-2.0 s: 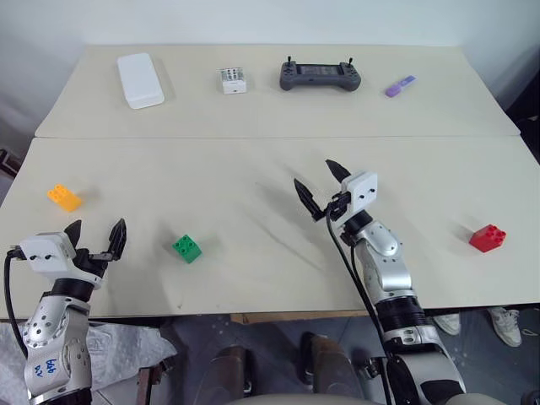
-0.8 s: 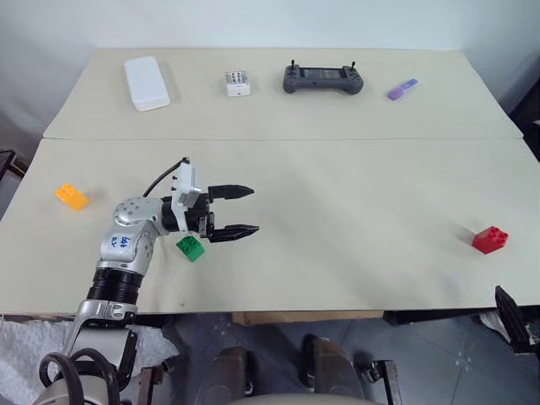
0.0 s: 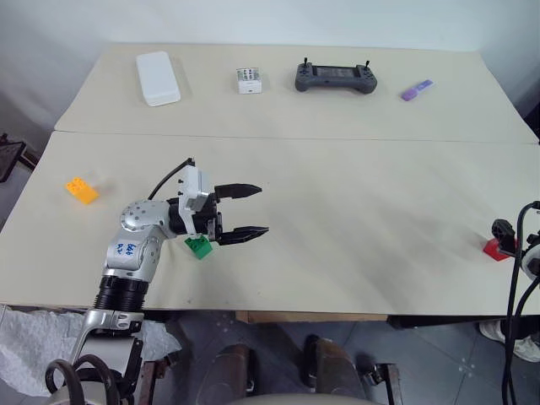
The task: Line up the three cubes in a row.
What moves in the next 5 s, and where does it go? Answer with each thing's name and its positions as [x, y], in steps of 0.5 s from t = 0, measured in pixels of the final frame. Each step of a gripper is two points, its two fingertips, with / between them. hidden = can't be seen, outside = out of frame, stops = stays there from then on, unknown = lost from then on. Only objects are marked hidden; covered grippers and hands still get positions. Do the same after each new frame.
red cube: [500, 246] [499, 240] [402, 177] [343, 215] [332, 213] [331, 213] [333, 214] [337, 214] stops
green cube: [198, 246] [198, 246] [191, 248] [193, 248] [189, 249] [188, 249] [194, 244] [201, 237] [224, 224] [253, 216] [283, 208]
orange cube: [82, 190] [81, 191] [71, 196] [73, 194] [66, 197] [65, 198] [69, 196] [75, 193] [81, 188] stops
left gripper: [262, 189]/[269, 229] [262, 186]/[270, 225] [246, 187]/[256, 225] [229, 192]/[240, 230] [219, 191]/[232, 229] [116, 227]/[144, 247] [133, 240]/[156, 258] [179, 231]/[193, 247] [218, 215]/[226, 234] [250, 204]/[254, 227] [282, 192]/[282, 221]
right gripper: [495, 224]/[533, 221] [486, 240]/[506, 235] [394, 183]/[410, 170] [341, 224]/[344, 204] [332, 230]/[327, 199] [334, 244]/[331, 197] [333, 266]/[328, 216] [340, 273]/[340, 224] [350, 274]/[356, 228] [356, 272]/[368, 228] [362, 269]/[381, 229]

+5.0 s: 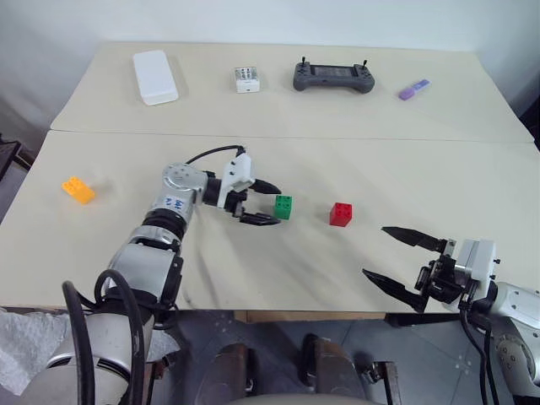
orange cube: [78, 190] [68, 196] [74, 193] [70, 195] [73, 192] [75, 191] [90, 182] [148, 164] [243, 200] [227, 208] [223, 210]
left gripper: [282, 192]/[282, 221] [169, 195]/[186, 222] [13, 265]/[57, 255] [23, 200]/[64, 190] [50, 185]/[89, 176] [56, 184]/[89, 174] [80, 182]/[96, 175] [138, 165]/[156, 165] [240, 189]/[245, 208] [224, 198]/[229, 216] [221, 193]/[226, 221]
right gripper: [362, 269]/[381, 229] [315, 242]/[329, 195] [282, 237]/[290, 189] [285, 244]/[293, 197] [286, 250]/[294, 203] [287, 250]/[295, 203] [291, 249]/[300, 204] [317, 251]/[330, 208] [355, 257]/[374, 216] [354, 262]/[374, 221] [354, 264]/[371, 222]

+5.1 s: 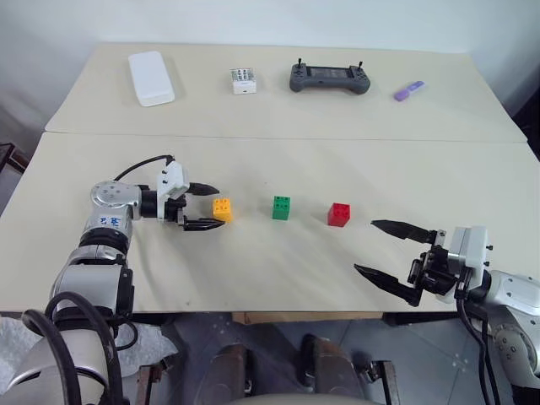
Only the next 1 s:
left gripper: [220, 192]/[225, 222] [199, 192]/[205, 224] [175, 192]/[182, 225]
right gripper: [354, 265]/[370, 223] [359, 264]/[373, 221] [368, 266]/[379, 222]

